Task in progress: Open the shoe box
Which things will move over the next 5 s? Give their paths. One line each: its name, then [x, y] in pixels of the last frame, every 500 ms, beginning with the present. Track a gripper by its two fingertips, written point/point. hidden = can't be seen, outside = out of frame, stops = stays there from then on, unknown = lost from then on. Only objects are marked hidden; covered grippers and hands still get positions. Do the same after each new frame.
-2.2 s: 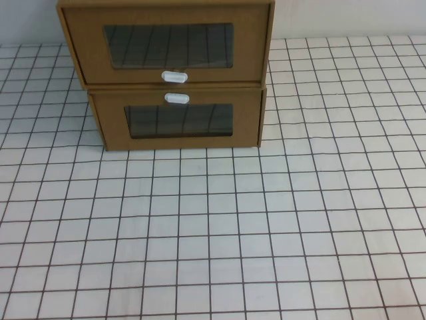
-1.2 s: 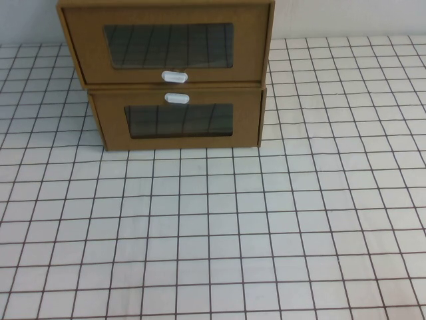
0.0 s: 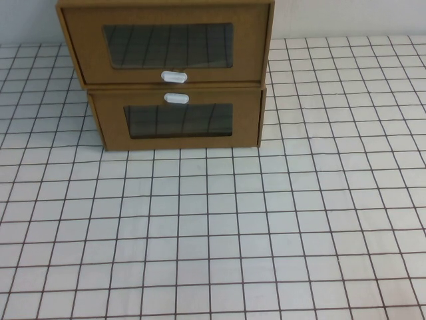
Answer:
right gripper: outside outside outside outside outside outside outside outside outside [219, 184]/[221, 177] [185, 146]/[198, 118]

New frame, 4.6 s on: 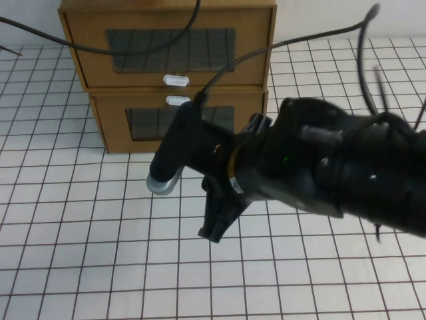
right gripper: [203, 185]/[205, 178] [181, 137]/[196, 103] [172, 124]/[182, 92] [165, 113]/[171, 83] [168, 108]/[172, 81] [170, 105]/[175, 83] [173, 105]/[178, 86] [175, 101]/[179, 82] [175, 98]/[179, 79] stops

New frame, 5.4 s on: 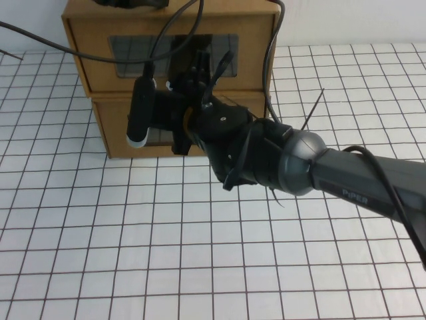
brown cardboard shoe box drawer: [172, 53] [172, 53] [172, 52] [172, 52] [174, 56] [179, 68] [185, 84] [186, 92] [186, 96] stops
right gripper: [174, 93]/[176, 81] [175, 91]/[177, 80] [176, 88]/[178, 79] [176, 88]/[178, 79] [177, 94]/[179, 85] [184, 115]/[186, 107] [193, 148]/[195, 139] [195, 177]/[200, 162] [197, 216]/[208, 182] [276, 133]/[284, 108] outside

